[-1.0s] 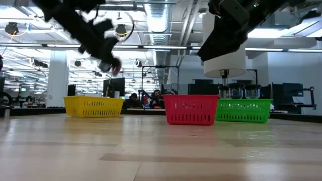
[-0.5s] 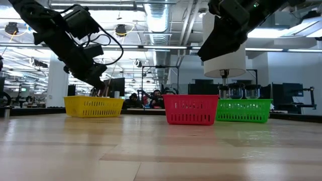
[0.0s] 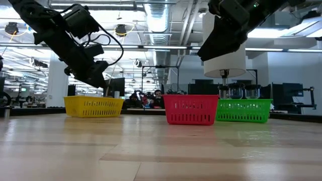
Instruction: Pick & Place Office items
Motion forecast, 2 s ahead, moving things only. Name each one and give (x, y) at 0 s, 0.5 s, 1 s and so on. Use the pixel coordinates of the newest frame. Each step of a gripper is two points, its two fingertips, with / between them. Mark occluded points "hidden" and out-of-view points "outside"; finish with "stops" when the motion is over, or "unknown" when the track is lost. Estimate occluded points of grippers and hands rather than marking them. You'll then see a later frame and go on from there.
robot's left gripper: (99, 86)/(106, 87) (105, 64)/(110, 63) (97, 21)/(97, 20) (89, 31)/(89, 31) (87, 34)/(87, 34)
robot's right gripper: (199, 55)/(201, 60) (208, 45)/(209, 49) (234, 30)/(233, 30) (245, 29)/(244, 29) (257, 39)/(257, 39)

